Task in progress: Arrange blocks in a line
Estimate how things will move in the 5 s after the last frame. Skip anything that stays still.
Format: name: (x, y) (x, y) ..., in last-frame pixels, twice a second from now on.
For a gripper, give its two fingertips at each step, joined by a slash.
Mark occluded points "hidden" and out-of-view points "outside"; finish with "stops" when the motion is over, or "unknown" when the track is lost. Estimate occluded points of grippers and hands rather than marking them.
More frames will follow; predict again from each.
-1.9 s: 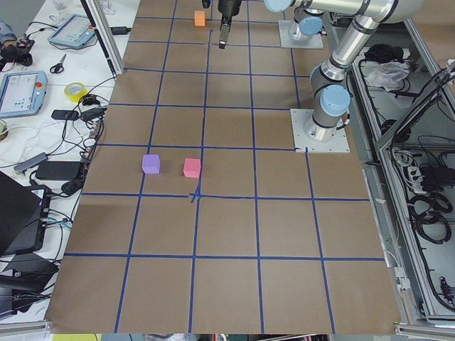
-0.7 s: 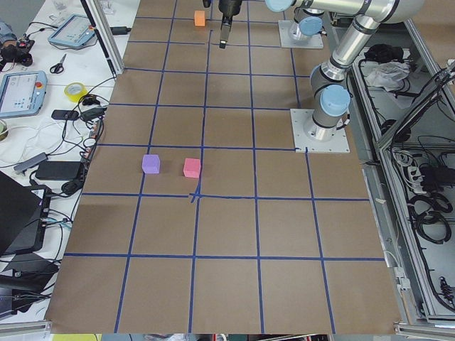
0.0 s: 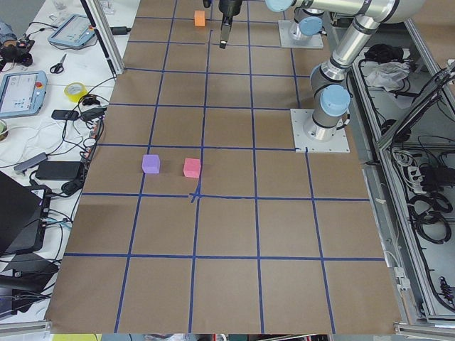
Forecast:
robot's right gripper: outside outside outside (200, 1)/outside (196, 13)/(196, 4) (195, 19)/(196, 11) (195, 19)/(196, 11) (195, 16)/(195, 8) (197, 18)/(197, 10) (199, 23)/(199, 16) (200, 25)/(200, 19)

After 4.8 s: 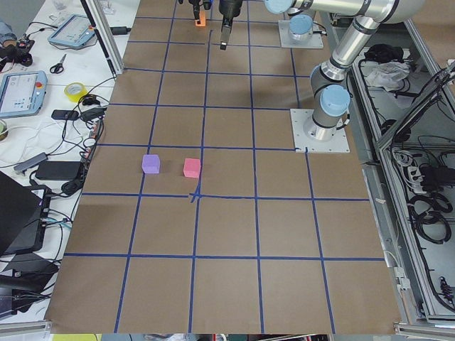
orange block: (200, 18) (200, 16) (197, 26) (193, 37) (190, 48) (189, 60) (188, 72) (188, 74) stops
robot's right gripper: (199, 25)/(200, 18) (199, 23)/(200, 18) (196, 27)/(198, 22) (191, 40)/(193, 34) (187, 56)/(189, 49) (186, 71)/(187, 65) (186, 79)/(187, 73) (187, 82)/(188, 73) (183, 71)/(185, 61) (182, 31)/(185, 22) (197, 7)/outside

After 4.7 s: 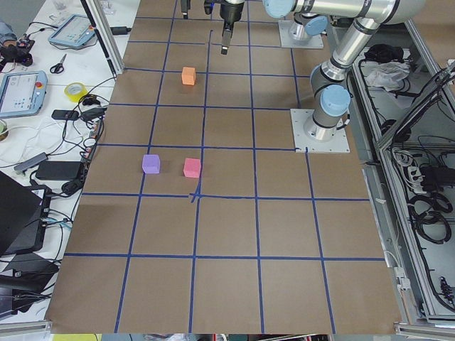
robot's left gripper: (224, 55)/(225, 42) (222, 55)/(224, 42) (222, 56)/(223, 43) (221, 57)/(223, 44) (220, 54)/(221, 41) (211, 42)/(213, 27) (202, 47)/(204, 31) (192, 60)/(195, 46) (190, 73)/(192, 59) (190, 80)/(192, 68) (186, 79)/(187, 71)
robot's right gripper: (186, 20)/(189, 11) (203, 3)/outside outside outside outside outside outside stops

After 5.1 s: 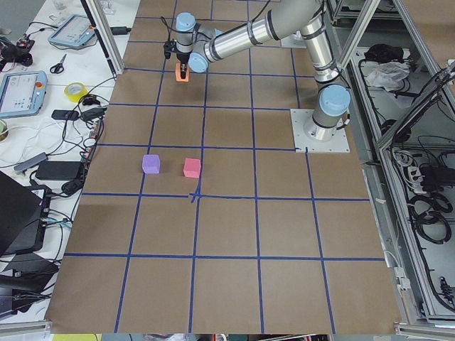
orange block: (183, 72) (178, 97) (173, 122) (172, 143) (173, 157) (175, 162) (175, 166) stops
robot's left gripper: (184, 78)/(184, 70) (175, 91)/(175, 83) (174, 124)/(176, 114) (170, 153)/(174, 143) (174, 163)/(178, 152) (177, 167)/(180, 156) (177, 172)/(180, 161) (175, 175)/(179, 160) (165, 158)/(171, 140) (165, 107)/(173, 92) (186, 69)/(191, 54)

